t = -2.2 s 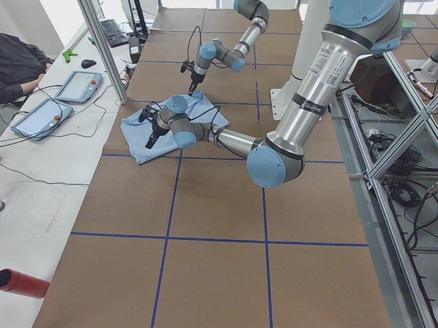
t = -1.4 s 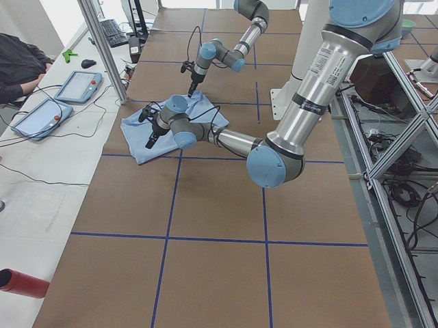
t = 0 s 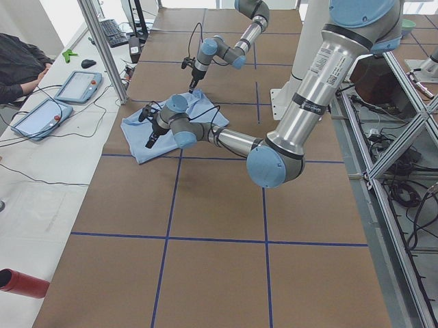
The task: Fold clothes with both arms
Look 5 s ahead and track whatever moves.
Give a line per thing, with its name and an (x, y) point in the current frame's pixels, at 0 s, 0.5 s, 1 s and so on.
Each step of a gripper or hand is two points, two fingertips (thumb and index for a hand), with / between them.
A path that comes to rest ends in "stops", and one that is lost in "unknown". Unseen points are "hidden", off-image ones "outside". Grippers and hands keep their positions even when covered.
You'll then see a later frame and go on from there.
light blue shirt: (172, 125) (187, 116) (202, 108) (214, 101) stops
hand on the left: (44, 71)/(49, 69) (43, 71)/(48, 70) (43, 72)/(47, 71) (43, 72)/(47, 71) (43, 71)/(48, 70) (44, 71)/(48, 70) (43, 72)/(47, 71) (43, 72)/(47, 72) (43, 73)/(47, 73) (42, 74)/(46, 75) (41, 78)/(45, 79)
robot's right gripper: (190, 93)/(190, 93) (209, 85)/(209, 85) (238, 83)/(238, 83) (245, 83)/(245, 81) (248, 87)/(246, 80) (250, 90)/(246, 83) (250, 90)/(246, 85) (250, 90)/(247, 86) (251, 90)/(249, 88) (250, 89)/(250, 88) (248, 88)/(248, 88)

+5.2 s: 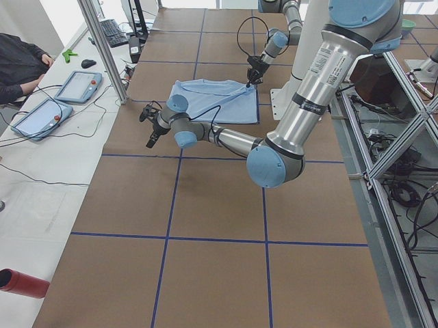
hand on the left: (41, 79)/(45, 81) (40, 80)/(44, 81) (39, 81)/(43, 82) (39, 81)/(43, 82) (27, 67)/(32, 66) (9, 44)/(14, 42) stops
hand on the right: (47, 63)/(51, 66) (21, 50)/(21, 49) (4, 40)/(0, 37) (4, 39)/(1, 34) (7, 39)/(3, 35) (11, 40)/(5, 39) stops
robot's left gripper: (148, 146)/(156, 133) (148, 146)/(156, 133) (148, 146)/(156, 133) (148, 146)/(156, 133) (163, 136)/(169, 122) (208, 122)/(211, 106) (243, 117)/(241, 102) (256, 116)/(253, 106) (258, 117)/(254, 107) stops
robot's right gripper: (247, 87)/(247, 87) (247, 83)/(247, 83) (256, 80)/(256, 80) (257, 82)/(255, 78) (244, 75)/(242, 70) (239, 68)/(240, 66) stops

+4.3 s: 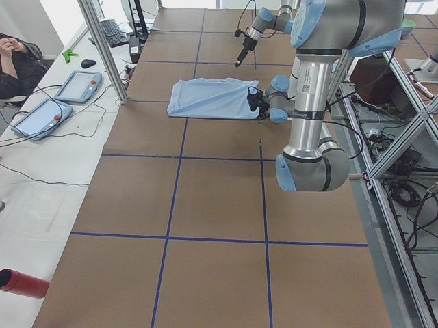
robot's right gripper: (236, 68)/(238, 66) (235, 68)/(238, 66) (236, 68)/(238, 66) (235, 69)/(238, 66) (235, 69)/(238, 67) (235, 71)/(238, 69) (237, 77)/(242, 73) (242, 83)/(247, 78) (243, 86)/(246, 81) stops

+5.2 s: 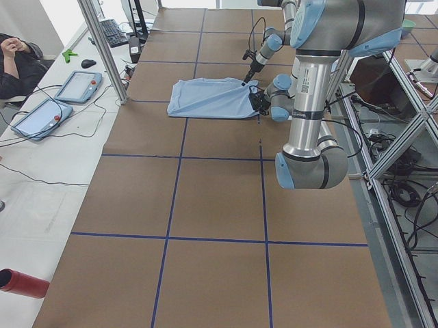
light blue shirt: (214, 98) (214, 98) (216, 98) (220, 96) (223, 95) (218, 97) (214, 100) (211, 101) stops
robot's left gripper: (256, 111)/(256, 111) (257, 111)/(256, 110) (257, 108)/(256, 107) (262, 87)/(262, 87) (261, 77)/(261, 77) (238, 80)/(238, 79) (223, 88)/(223, 87) (202, 96)/(202, 95) (190, 106)/(190, 105) (188, 112)/(188, 111) (192, 113)/(193, 103)
robot's right gripper: (242, 86)/(245, 81) (243, 86)/(244, 83) (243, 82)/(243, 82) (245, 69)/(245, 69) (245, 66)/(245, 66) (228, 69)/(228, 69) (212, 74)/(212, 74) (205, 81)/(205, 81) (204, 83)/(205, 83) (202, 82)/(202, 81) (196, 82)/(200, 77)

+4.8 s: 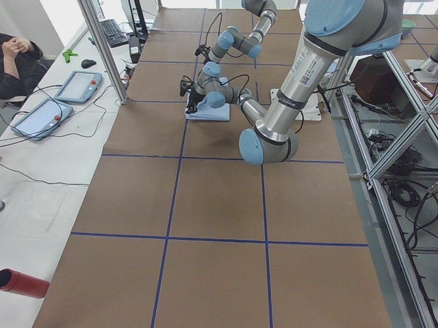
robot's left gripper: (189, 113)/(189, 108) (194, 113)/(195, 99) stops
robot's right gripper: (198, 81)/(200, 78) (200, 87)/(205, 79) (205, 95)/(209, 86) (207, 99)/(210, 89) (205, 99)/(209, 89) (195, 93)/(198, 82) (179, 89)/(181, 78) (177, 86)/(178, 76) (195, 88)/(196, 77) (204, 93)/(204, 82) (200, 92)/(200, 81)

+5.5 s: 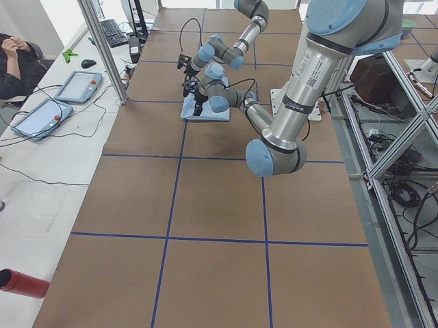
robot's left gripper: (194, 115)/(195, 101) (196, 115)/(196, 101) (193, 112)/(190, 100) (189, 111)/(186, 102) (186, 111)/(184, 105) (183, 109)/(183, 108) (177, 115)/(176, 115) (175, 113)/(174, 105) (175, 114)/(177, 100) stops
robot's right gripper: (184, 86)/(185, 75) (172, 79)/(175, 68) (173, 77)/(176, 67) (175, 77)/(178, 67) (176, 77)/(178, 67) (176, 77)/(179, 67) (176, 77)/(179, 68) (175, 79)/(179, 69) (184, 90)/(188, 81) (187, 95)/(190, 85) (180, 88)/(182, 77)

